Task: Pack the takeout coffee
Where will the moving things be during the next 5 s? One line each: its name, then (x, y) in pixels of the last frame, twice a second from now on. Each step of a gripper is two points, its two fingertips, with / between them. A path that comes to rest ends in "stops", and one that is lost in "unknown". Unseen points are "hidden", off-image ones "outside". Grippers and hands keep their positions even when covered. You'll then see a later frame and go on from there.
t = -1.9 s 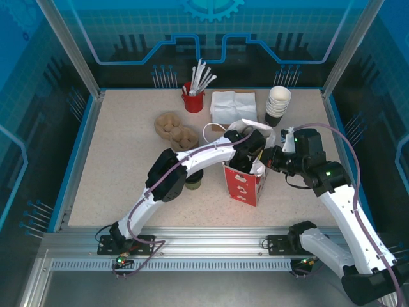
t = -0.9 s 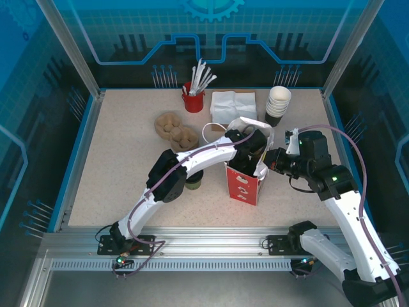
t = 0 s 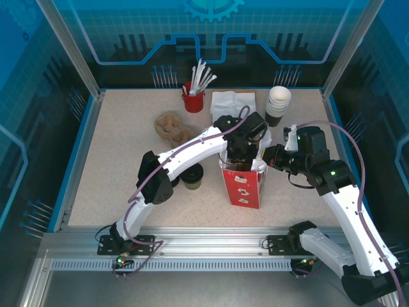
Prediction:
red and white paper bag: (245, 166) (246, 162) (246, 154) (238, 158) (239, 151) (244, 151) (247, 152) stops
brown pulp cup carrier: (244, 173) (245, 168) (243, 159) (234, 156) (238, 154) (242, 158) (243, 162) stops
robot's left gripper: (243, 163)/(253, 163) (240, 151)/(250, 152) (239, 140)/(249, 141) (187, 124)/(198, 123) (174, 123)/(185, 120) (177, 126)/(189, 124) (173, 128)/(189, 127) (179, 159)/(199, 163) (179, 170)/(202, 173) stops
robot's right gripper: (263, 154)/(263, 155) (264, 155)/(264, 155) (264, 153)/(265, 153) (257, 154)/(258, 154) (257, 150)/(257, 150) (262, 145)/(268, 148) (270, 128)/(284, 132) (267, 125)/(279, 128) (267, 124)/(280, 126) stops

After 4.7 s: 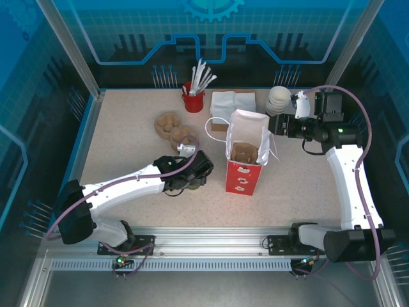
green coffee cup with black lid: (192, 175) (192, 175) (193, 175) (193, 175) (194, 174) (194, 174) (193, 165) (192, 156) (190, 146) (189, 144) (190, 142)
robot's left gripper: (179, 172)/(199, 173) (180, 172)/(200, 173) (181, 171)/(202, 172) (183, 170)/(202, 172) (185, 170)/(202, 171) (186, 169)/(203, 171) (189, 159)/(206, 162) (182, 148)/(200, 152) (174, 140)/(193, 145) (173, 138)/(192, 143) (173, 137)/(192, 142)
robot's right gripper: (269, 124)/(281, 125) (269, 124)/(281, 125) (269, 124)/(281, 125) (270, 123)/(282, 125) (270, 124)/(281, 124) (265, 120)/(276, 117) (261, 112)/(271, 107) (251, 114)/(258, 109) (249, 116)/(253, 112) (247, 116)/(249, 113) (247, 118)/(249, 114)

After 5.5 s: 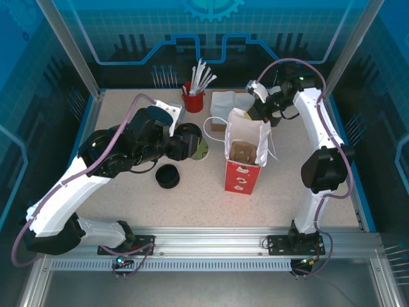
red and white paper bag: (245, 151) (238, 147) (236, 151) (236, 151) (233, 152) (230, 153) (226, 152) (224, 154) (227, 155) (226, 156) (222, 154)
brown pulp cup carrier: (242, 161) (238, 154) (236, 159) (235, 159) (233, 160) (230, 162) (226, 161) (225, 162) (229, 165) (228, 165) (222, 163)
green coffee cup with black lid: (192, 141) (197, 140) (211, 140) (224, 136) (227, 137) (230, 139) (231, 142) (231, 145) (234, 150) (232, 150) (228, 150)
robot's left gripper: (176, 135)/(194, 140) (180, 132)/(198, 138) (196, 131)/(213, 139) (209, 126)/(224, 135) (218, 126)/(233, 136) (222, 127)/(236, 137) (219, 133)/(232, 143) (221, 132)/(234, 143) (227, 136)/(240, 147) (226, 136)/(239, 147) (222, 136)/(235, 145)
robot's right gripper: (245, 116)/(245, 116) (243, 115)/(243, 115) (243, 116)/(243, 116) (243, 116)/(243, 116) (244, 121)/(245, 121) (240, 122)/(240, 122) (236, 117)/(236, 117) (231, 120)/(231, 120) stops

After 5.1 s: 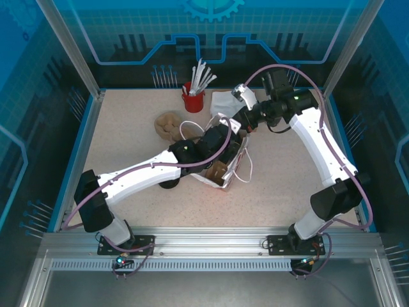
red and white paper bag: (221, 153) (222, 152) (221, 152) (221, 152) (221, 152) (221, 152) (220, 152) (218, 153) (215, 154) (213, 155) (213, 158)
brown pulp cup carrier: (221, 163) (221, 161) (221, 161) (221, 161) (220, 161) (220, 161) (219, 162) (215, 163) (213, 165) (212, 166) (210, 168)
green coffee cup with black lid: (228, 150) (226, 152) (225, 153) (225, 153) (224, 153) (224, 153) (223, 153) (220, 153) (218, 153) (217, 154) (215, 156)
robot's left gripper: (220, 136)/(233, 144) (216, 140)/(230, 148) (215, 140)/(229, 148) (215, 138)/(229, 146) (216, 138)/(230, 146) (216, 139)/(230, 146) (215, 140)/(228, 147) (214, 140)/(227, 147) (213, 141)/(226, 148) (211, 140)/(224, 148) (211, 146)/(224, 154)
robot's right gripper: (230, 123)/(231, 122) (230, 122)/(231, 122) (228, 124)/(229, 124) (228, 124)/(229, 124) (228, 124)/(229, 124) (228, 124)/(228, 124) (226, 125)/(226, 124) (224, 125)/(224, 124) (223, 126)/(223, 125) (223, 126)/(223, 125) (223, 130)/(223, 130)

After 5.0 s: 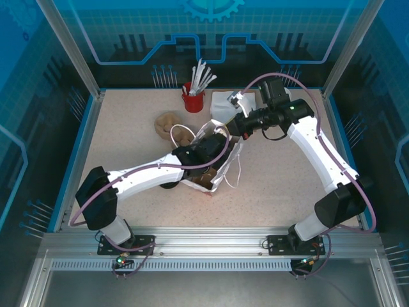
red and white paper bag: (213, 158) (212, 162) (215, 160) (218, 154) (220, 153) (221, 152) stops
brown pulp cup carrier: (210, 168) (210, 172) (212, 170) (217, 165) (218, 163) (220, 162) stops
green coffee cup with black lid: (215, 156) (215, 159) (216, 156) (220, 151) (221, 150) (222, 149) (223, 149) (224, 148) (224, 146) stops
robot's left gripper: (211, 145)/(224, 153) (210, 151)/(223, 158) (212, 148)/(226, 153) (215, 140)/(229, 144) (216, 142)/(230, 145) (216, 143)/(230, 146) (216, 143)/(230, 146) (214, 143)/(231, 146) (213, 137)/(233, 140) (211, 134)/(231, 137) (208, 130)/(229, 133)
robot's right gripper: (223, 130)/(223, 130) (224, 131)/(224, 131) (223, 128)/(227, 125) (234, 113)/(243, 112) (248, 107)/(258, 109) (251, 124)/(261, 130) (244, 130)/(254, 136) (242, 131)/(252, 136) (237, 131)/(244, 135) (238, 129)/(242, 131) (246, 129)/(250, 130)

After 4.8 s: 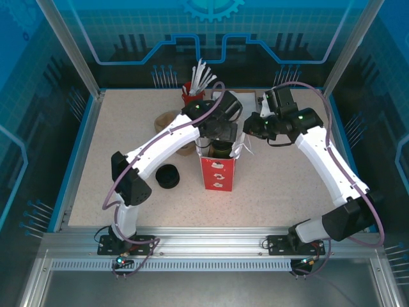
red and white paper bag: (220, 149) (220, 149) (220, 149) (219, 151) (213, 159) stops
brown pulp cup carrier: (220, 159) (220, 159) (220, 159) (219, 160) (213, 168) stops
green coffee cup with black lid: (222, 145) (222, 145) (222, 145) (218, 147) (215, 154) stops
robot's left gripper: (209, 132)/(229, 135) (197, 116)/(219, 117) (159, 102)/(179, 96) (163, 100)/(184, 96) (169, 97)/(189, 93) (174, 86)/(194, 81) (170, 77)/(187, 72) (168, 82)/(184, 78) (172, 86)/(186, 82) (176, 93)/(187, 91) (179, 93)/(183, 92)
robot's right gripper: (245, 129)/(248, 130) (243, 124)/(252, 127) (233, 120)/(243, 122) (231, 122)/(234, 123) (232, 133)/(236, 133) (240, 114)/(249, 116) (250, 109)/(259, 111) (258, 132)/(267, 135) (262, 138)/(272, 141) (262, 142)/(272, 145) (262, 143)/(273, 145)

